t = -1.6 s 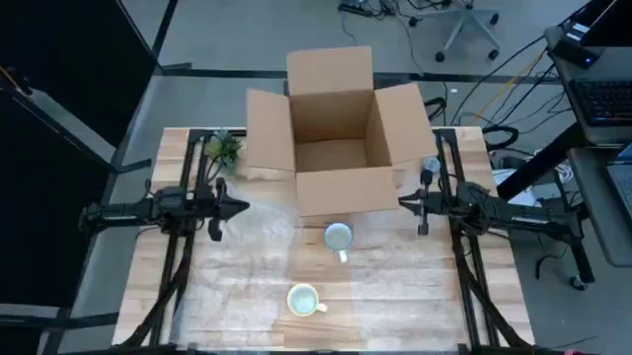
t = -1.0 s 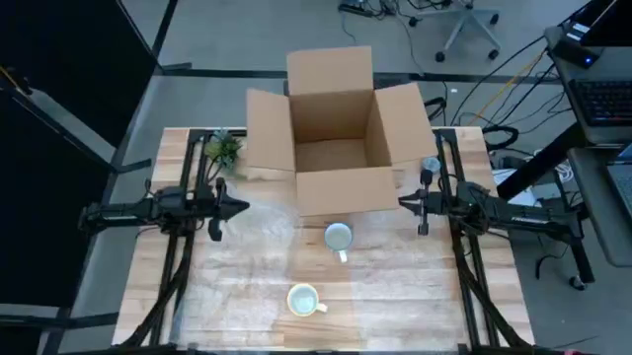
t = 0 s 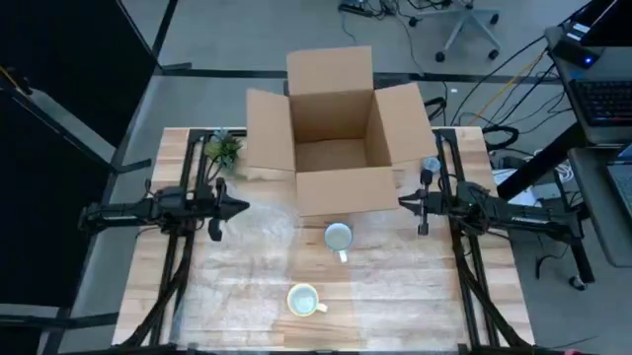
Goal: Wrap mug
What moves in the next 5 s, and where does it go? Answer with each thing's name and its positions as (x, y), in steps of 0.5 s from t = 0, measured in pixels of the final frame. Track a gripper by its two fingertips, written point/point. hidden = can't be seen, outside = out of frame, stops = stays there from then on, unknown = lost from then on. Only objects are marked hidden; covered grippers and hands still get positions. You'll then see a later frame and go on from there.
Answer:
blue and white mug: (339, 240) (339, 240) (339, 240) (339, 240) (339, 240) (339, 240) (339, 240) (339, 240) (339, 240) (347, 239) (355, 240)
right gripper: (398, 198)/(398, 202) (398, 198)/(398, 202) (398, 198)/(398, 202) (398, 198)/(398, 202) (397, 212)/(397, 216) (395, 229)/(396, 233) (381, 243)/(382, 247) (354, 234)/(354, 240) (344, 242)/(348, 250) (348, 244)/(353, 250) (355, 244)/(360, 250)

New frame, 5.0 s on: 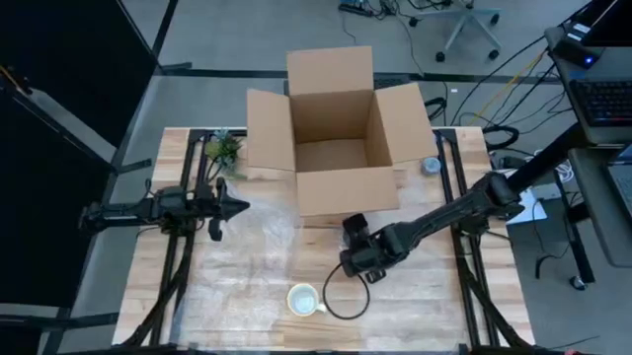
blue and white mug: (355, 240) hidden hidden hidden (405, 259) stops
right gripper: (355, 244)/(360, 250) (379, 252)/(384, 259) (402, 260)/(408, 267) (404, 268)/(410, 275) (406, 276)/(413, 283) (414, 303)/(421, 310) (423, 335)/(431, 342) (422, 339)/(429, 345) (420, 343)/(423, 346) (421, 336)/(424, 339) (421, 311)/(424, 314)

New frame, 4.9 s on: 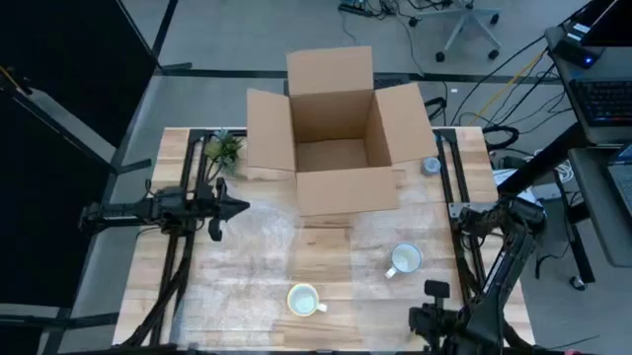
clear bubble wrap sheet: (402, 254) (401, 248) (399, 242) (399, 238) stops
right gripper: (423, 316)/(426, 319) (416, 293)/(419, 296) (409, 271)/(412, 273) (405, 259)/(408, 261) (404, 253)/(407, 255) (404, 248)/(406, 250) (403, 246)/(405, 249) (402, 249)/(404, 252) stops

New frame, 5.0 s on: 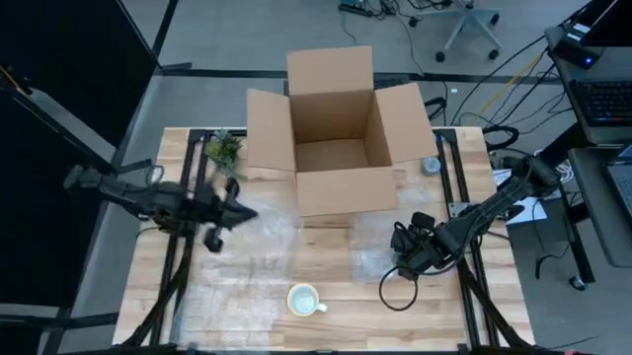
left gripper: (259, 213)/(259, 215) (297, 231)/(297, 233) (335, 248)/(336, 252) (373, 266)/(374, 270) (382, 262)/(383, 266) (391, 259)/(392, 262) (398, 257)/(398, 260) (399, 258)/(399, 261) (400, 259)/(400, 262) (402, 255)/(402, 258) (403, 247)/(403, 250)

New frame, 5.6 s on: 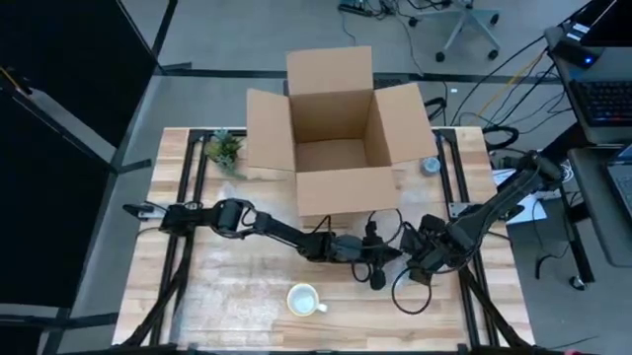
right gripper: (407, 250)/(409, 253) (412, 247)/(413, 250) (407, 260)/(411, 264) (398, 270)/(406, 274) (397, 275)/(402, 278) (398, 276)/(401, 278) (402, 273)/(404, 275) (406, 269)/(409, 271) (412, 261)/(415, 264) (408, 266)/(416, 270) (402, 271)/(412, 275)

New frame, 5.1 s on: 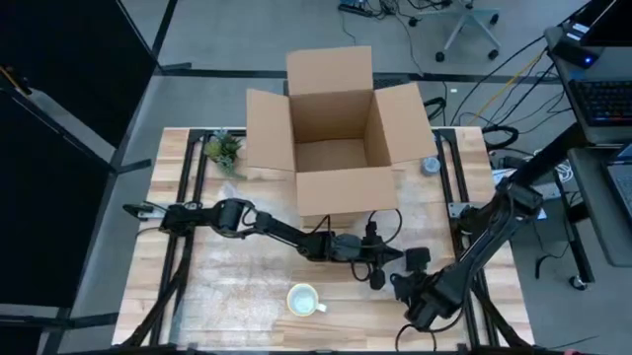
blue and white mug: (405, 259) (405, 259) (405, 260) (408, 265) (413, 273) hidden hidden hidden hidden hidden (405, 274)
clear bubble wrap sheet: (404, 237) (404, 237) (403, 238) (403, 243) (403, 252) (401, 261) stops
left gripper: (404, 252)/(404, 254) (404, 252)/(404, 254) (403, 251)/(403, 253) (400, 251)/(400, 254) (397, 251)/(397, 257) (386, 235)/(389, 247) (379, 234)/(382, 246) (378, 239)/(379, 242) (376, 239)/(377, 241) (382, 240)/(383, 242) (388, 241)/(388, 244)
right gripper: (401, 272)/(411, 276) (401, 276)/(406, 278) (403, 276)/(406, 278) (406, 279)/(409, 281) (412, 286)/(415, 288) (413, 294)/(416, 296) (411, 294)/(414, 296) (411, 294)/(414, 296) (411, 294)/(414, 296) (407, 291)/(410, 293) (403, 289)/(406, 291)

